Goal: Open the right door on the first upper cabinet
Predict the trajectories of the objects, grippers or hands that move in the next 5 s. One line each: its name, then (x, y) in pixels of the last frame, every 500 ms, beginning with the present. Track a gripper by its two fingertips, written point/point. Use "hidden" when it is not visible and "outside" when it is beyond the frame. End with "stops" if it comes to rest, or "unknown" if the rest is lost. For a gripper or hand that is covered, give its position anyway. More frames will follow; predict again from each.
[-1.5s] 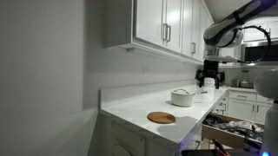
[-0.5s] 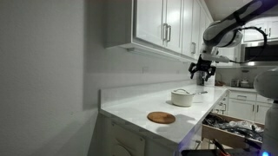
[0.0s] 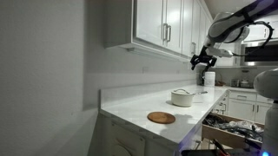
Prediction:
gripper: (205, 71)/(193, 70) (211, 62)/(203, 60) (209, 55)/(203, 53) (196, 48)/(190, 48) (190, 43)/(183, 42) (186, 38)/(179, 37) (181, 36)/(175, 34) (178, 34)/(171, 33) (176, 34)/(169, 32) (175, 35)/(169, 34) (173, 35)/(168, 34)

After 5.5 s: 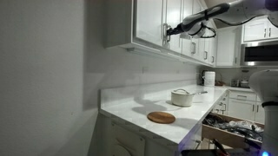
white cabinet door: (174, 25) (174, 25) (175, 25) (175, 25) (175, 25) (177, 25) (179, 25) (179, 25) (179, 25) (181, 25) (184, 25)
gripper: (169, 35)/(168, 35) (169, 35)/(168, 35) (171, 36)/(169, 35) (171, 36)/(170, 36) (172, 36)/(170, 36) (175, 35)/(173, 35) (179, 35)/(177, 35) (180, 35)/(178, 35) (181, 35)/(179, 35) (184, 35)/(182, 35) (190, 37)/(187, 36)

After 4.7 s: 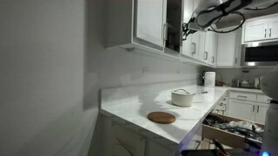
white cabinet door: (182, 25) (186, 25) (192, 24) (191, 24) (191, 25) (191, 24) (194, 24) (198, 25) stops
gripper: (187, 35)/(184, 35) (193, 37)/(191, 37) (203, 39)/(201, 38) (204, 40)/(202, 38) (202, 39)/(200, 38) (201, 39)/(199, 38) (208, 40)/(205, 39) (222, 45)/(220, 44) (236, 50)/(228, 49) (228, 52)/(217, 50) (218, 57)/(205, 55)

